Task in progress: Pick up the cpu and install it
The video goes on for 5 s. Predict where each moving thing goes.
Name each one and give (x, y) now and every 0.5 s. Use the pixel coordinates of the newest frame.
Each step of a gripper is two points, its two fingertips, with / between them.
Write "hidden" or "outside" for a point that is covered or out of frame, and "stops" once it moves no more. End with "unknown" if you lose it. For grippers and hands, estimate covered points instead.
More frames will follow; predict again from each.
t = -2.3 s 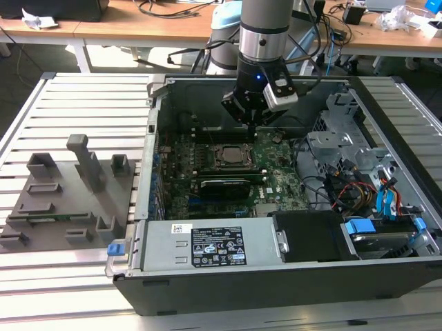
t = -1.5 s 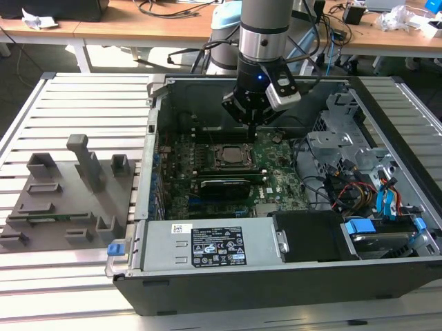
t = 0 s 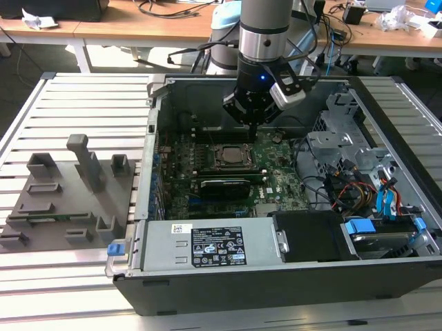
gripper: (251, 138)/(251, 138) (251, 137)/(251, 137) (251, 137)/(251, 137) (251, 137)/(251, 137) (252, 137)/(251, 137) (252, 137)/(251, 137) (251, 136)/(250, 136) (247, 136)/(247, 136) (247, 136)/(246, 136) (243, 136)/(243, 136) (240, 136)/(240, 136)

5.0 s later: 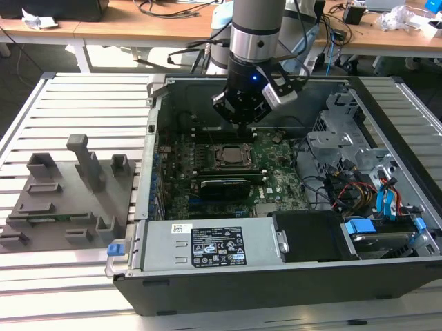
gripper: (240, 136)/(240, 136) (238, 136)/(238, 136) (236, 137)/(236, 137) (234, 137)/(234, 137) (233, 137)/(233, 137) (230, 137)/(230, 137) (226, 137)/(226, 137) (221, 136)/(221, 136) (214, 134)/(214, 134) (207, 133)/(207, 133) (201, 132)/(201, 132)

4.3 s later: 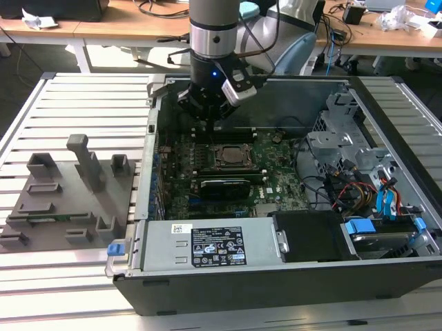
metal CPU socket lever: (210, 135) (210, 135) (210, 135) (210, 135) (213, 134) (218, 135) (227, 137) stops
gripper: (210, 134)/(210, 134) (203, 133)/(203, 133) (199, 132)/(199, 132) (200, 127)/(200, 127) (205, 127)/(205, 127) (210, 127)/(209, 127) (214, 127)/(214, 127) (219, 127)/(218, 127) (222, 127)/(222, 127) stops

